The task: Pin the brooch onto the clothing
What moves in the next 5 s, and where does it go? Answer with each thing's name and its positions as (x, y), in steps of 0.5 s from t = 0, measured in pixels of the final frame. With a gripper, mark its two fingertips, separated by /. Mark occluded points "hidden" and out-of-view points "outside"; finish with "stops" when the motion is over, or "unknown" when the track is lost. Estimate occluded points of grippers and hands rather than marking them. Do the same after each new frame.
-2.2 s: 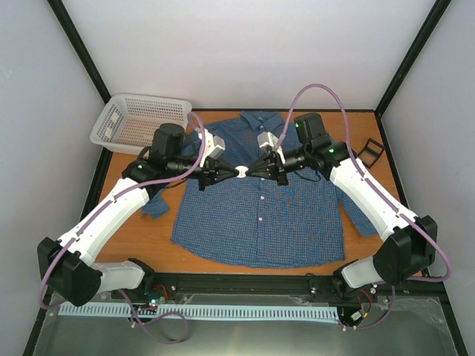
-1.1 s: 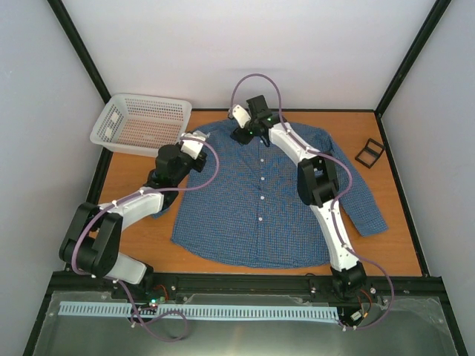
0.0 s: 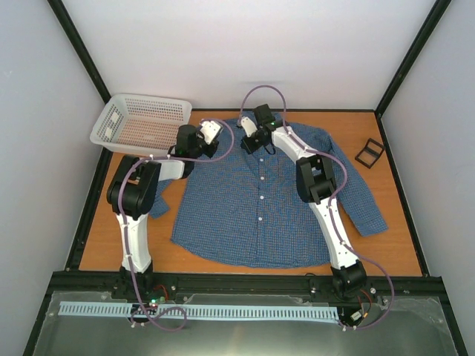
robot's left gripper: (217, 133)/(218, 133) (221, 135)/(221, 135) (225, 137)/(225, 137) (228, 137)/(228, 138) (232, 138)/(232, 138) (231, 139)/(232, 139) (233, 142)/(233, 142) (234, 143)/(234, 143) (234, 143)/(234, 143) (234, 139)/(235, 140) (237, 137)/(237, 138)
robot's right gripper: (241, 147)/(241, 147) (237, 145)/(237, 145) (236, 142)/(236, 142) (235, 139)/(235, 139) (234, 138)/(234, 138) (233, 138)/(234, 138) (239, 147)/(246, 146) (239, 148)/(245, 146) (237, 146)/(238, 146) stops

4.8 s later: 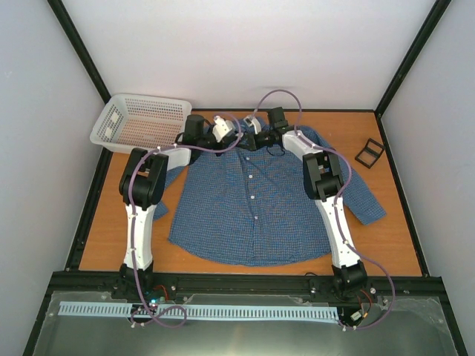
small round brooch: (239, 135) (238, 134) (237, 134) (237, 135) (237, 136) (236, 134) (235, 133) (234, 131) (234, 133) (232, 137) (231, 141)
robot's left gripper: (237, 137)/(238, 138) (234, 138)/(235, 139) (234, 137)/(235, 138) (234, 137)/(234, 138) (234, 137)/(234, 138) (234, 137)/(234, 138) (233, 136)/(233, 137) (232, 134)/(232, 134) (232, 138)/(233, 139) (231, 141)/(232, 141) (229, 141)/(234, 148)
robot's right gripper: (235, 145)/(235, 145) (237, 150)/(242, 148) (235, 139)/(239, 136) (234, 143)/(239, 140) (235, 143)/(237, 141) (234, 141)/(237, 140) (233, 139)/(235, 139) (232, 136)/(235, 138) (234, 141)/(237, 145) (243, 140)/(249, 144) (259, 129)/(269, 131)

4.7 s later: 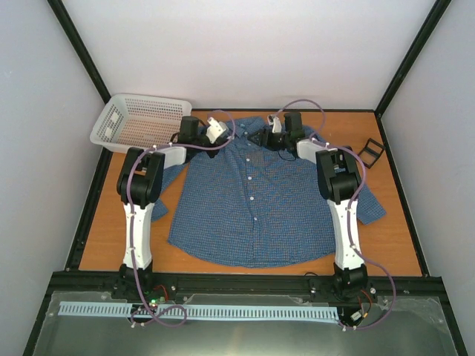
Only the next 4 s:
small round brooch: (231, 138) (231, 143) (237, 144) (240, 145) (242, 148) (242, 149) (239, 145) stops
robot's left gripper: (228, 141)/(229, 141) (224, 138)/(233, 149) (213, 165)/(223, 168) (207, 174)/(219, 176) (219, 136)/(226, 137) (223, 136)/(229, 136) (216, 131)/(224, 132) (212, 118)/(225, 120) (148, 90)/(180, 114)
robot's right gripper: (248, 138)/(256, 142) (265, 132)/(275, 133) (281, 134)/(292, 135) (295, 129)/(306, 132) (283, 146)/(298, 148) (281, 189)/(293, 191) (290, 208)/(303, 211) (300, 189)/(322, 194) (363, 142)/(404, 141)

